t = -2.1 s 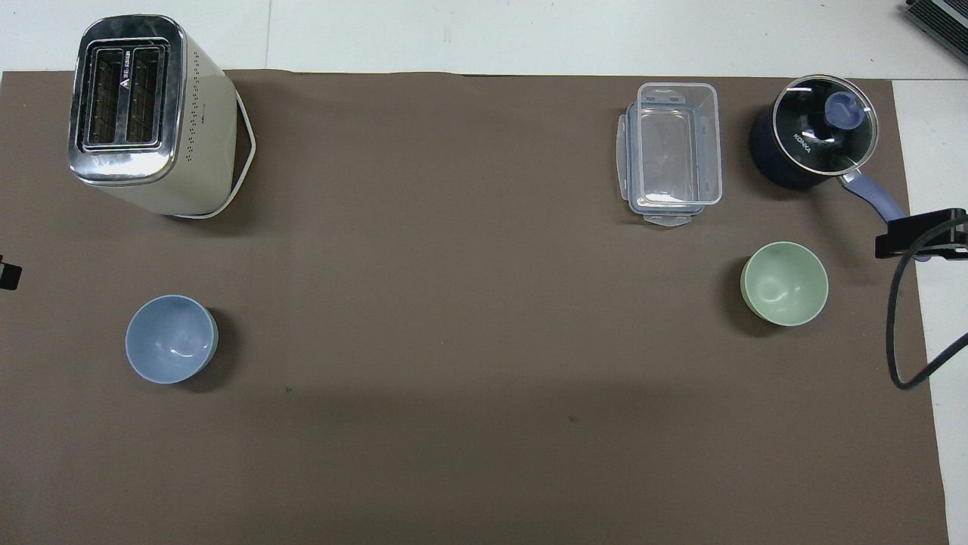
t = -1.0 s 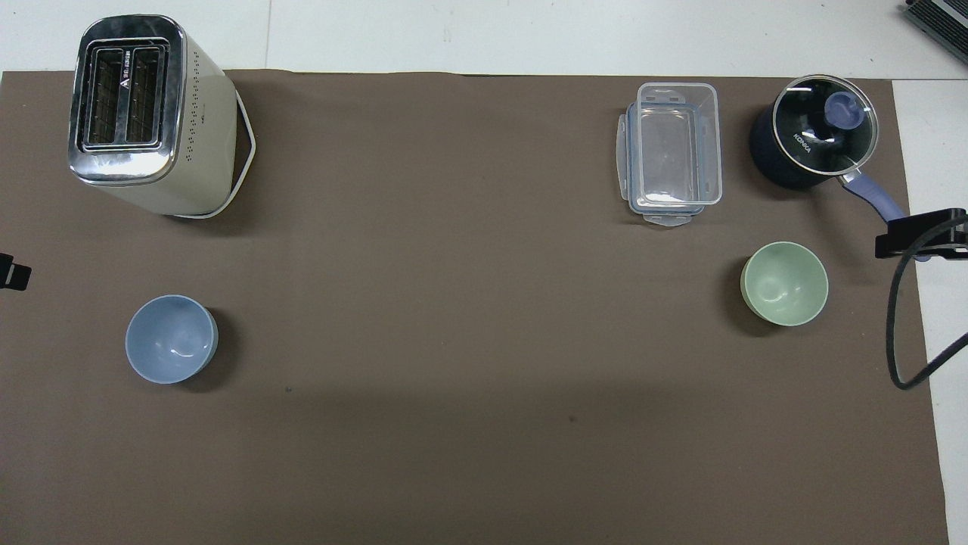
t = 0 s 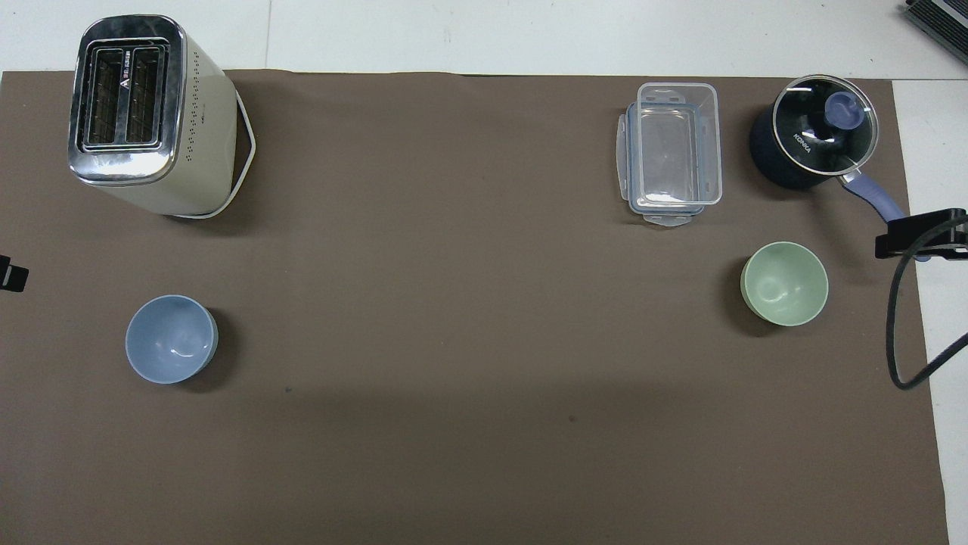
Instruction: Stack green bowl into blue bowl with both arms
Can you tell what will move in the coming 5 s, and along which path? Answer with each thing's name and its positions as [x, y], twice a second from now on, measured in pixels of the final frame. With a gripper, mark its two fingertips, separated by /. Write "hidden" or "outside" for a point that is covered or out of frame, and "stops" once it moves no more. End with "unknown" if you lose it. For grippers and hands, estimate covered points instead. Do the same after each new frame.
robot's left gripper: [19, 278]/outside [18, 279]/outside [19, 293]/outside [36, 307]/outside [84, 315]/[18, 311] [117, 324]/[59, 324] [147, 329]/[94, 331] [164, 326]/[117, 329] [150, 334]/[120, 336] [133, 335]/[131, 335] [130, 331]/[128, 331]

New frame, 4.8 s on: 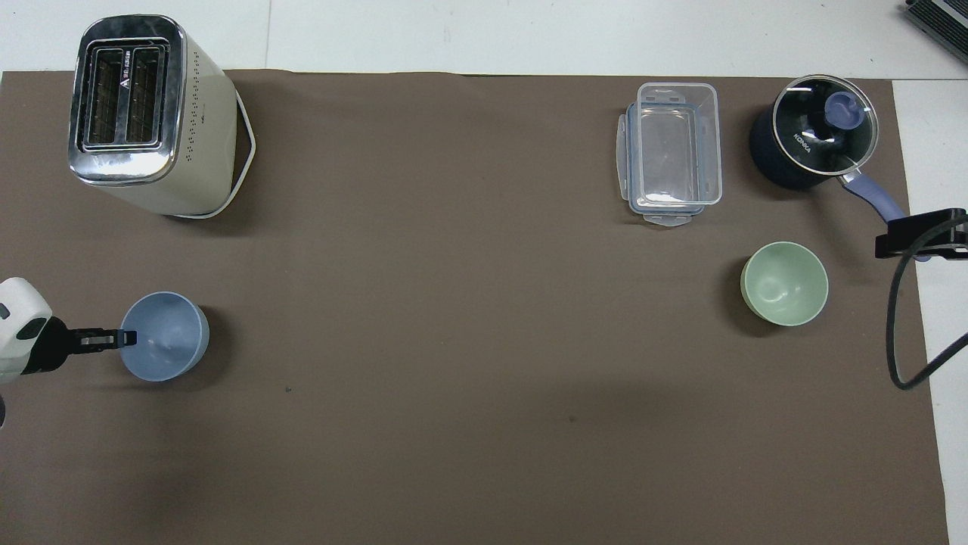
blue bowl: [163, 336] [174, 328] [258, 321] [389, 319] [479, 339] [501, 346] [501, 354] stops
robot's left gripper: [133, 334]/[131, 334] [134, 323]/[132, 323] [223, 315]/[221, 315] [353, 322]/[351, 322] [454, 343]/[452, 343] [464, 345]/[462, 345] [465, 353]/[463, 353] [477, 346]/[441, 349] [416, 311]/[353, 309] [254, 263]/[178, 251] [137, 259]/[50, 243]
robot's right gripper: outside/[884, 247] outside/[884, 247] outside/[884, 247] outside/[884, 247] outside/[884, 247] outside/[884, 247] outside/[884, 247] outside/[884, 247] outside/[883, 253] [962, 264]/[876, 260] [891, 247]/[828, 253]

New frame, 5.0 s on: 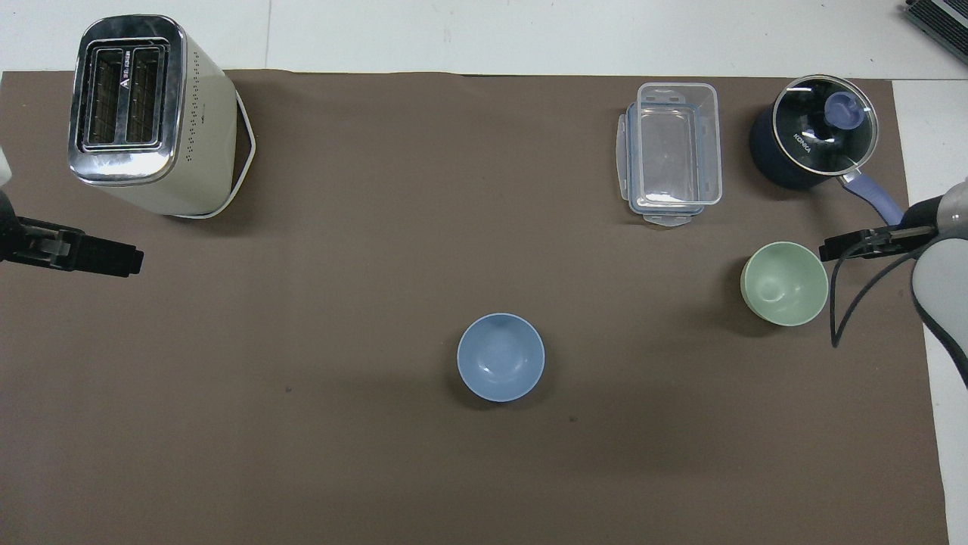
green bowl: [785, 283] [785, 283] [785, 283] [781, 284] [778, 287] [728, 281] [621, 281] [539, 300] [503, 327] [501, 348] [503, 351]
robot's left gripper: [135, 259]/[48, 242] [118, 256]/[28, 238] [114, 256]/[25, 239] [112, 262]/[22, 245] [112, 262]/[22, 245] [112, 262]/[22, 245] [112, 262]/[22, 245] [112, 262]/[22, 245] [107, 262]/[17, 245] stops
robot's right gripper: [888, 247]/[826, 253] [846, 267]/[795, 277] [846, 285]/[799, 295] [821, 291]/[812, 293] [817, 279]/[815, 279] [776, 269]/[774, 270] [664, 272]/[661, 272] [585, 293]/[582, 293] [547, 320]/[545, 321] [548, 342]/[545, 343] [549, 345]/[546, 346]

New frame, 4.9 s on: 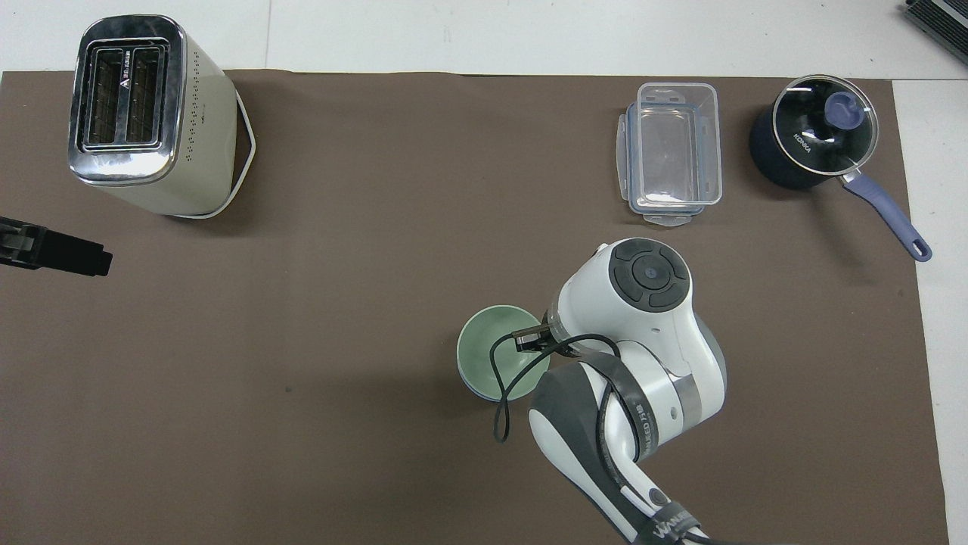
robot's left gripper: [104, 262]/[14, 245] [103, 262]/[13, 246] [96, 261]/[6, 246] [97, 266]/[7, 251] [98, 266]/[7, 251] [100, 272]/[10, 257] [97, 273]/[6, 261] stops
robot's right gripper: [548, 344]/[546, 345] [545, 342]/[542, 343] [547, 344]/[538, 346] [561, 337]/[519, 344] [619, 295]/[558, 299] [794, 267]/[720, 257] [889, 271]/[803, 255] [898, 271]/[812, 254] outside/[907, 266] outside/[928, 274] outside/[890, 274]

